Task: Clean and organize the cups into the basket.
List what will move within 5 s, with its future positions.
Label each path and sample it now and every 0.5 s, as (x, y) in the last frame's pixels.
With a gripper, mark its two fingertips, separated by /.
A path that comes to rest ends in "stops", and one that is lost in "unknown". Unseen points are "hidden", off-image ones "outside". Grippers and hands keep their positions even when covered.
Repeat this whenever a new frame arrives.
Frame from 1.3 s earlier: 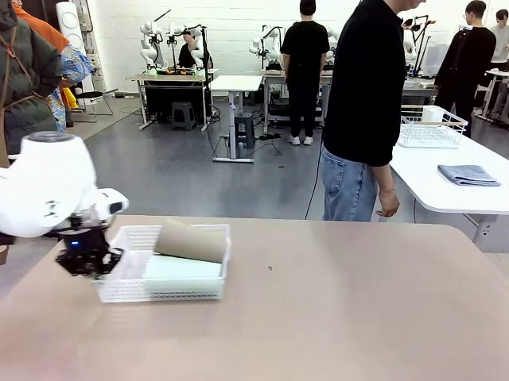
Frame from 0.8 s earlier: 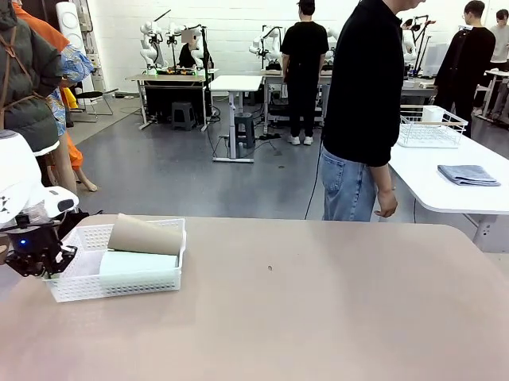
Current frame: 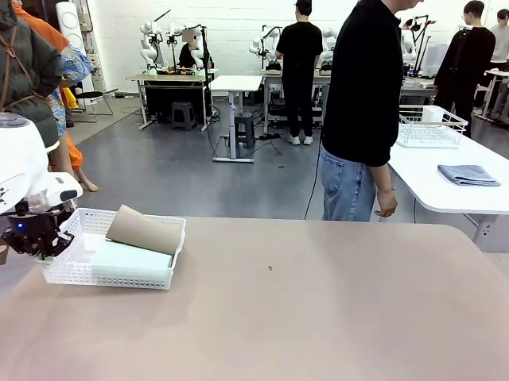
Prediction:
white plastic basket: (114, 251) (122, 248) (125, 252) stops
robot's left gripper: (47, 265)/(44, 264) (66, 256)/(46, 252) (75, 259)/(49, 254) (79, 258)/(43, 251) (87, 252)/(47, 249) (79, 229)/(36, 226) (74, 229)/(29, 226) (76, 228)/(34, 230) (26, 192)/(10, 214) outside outside

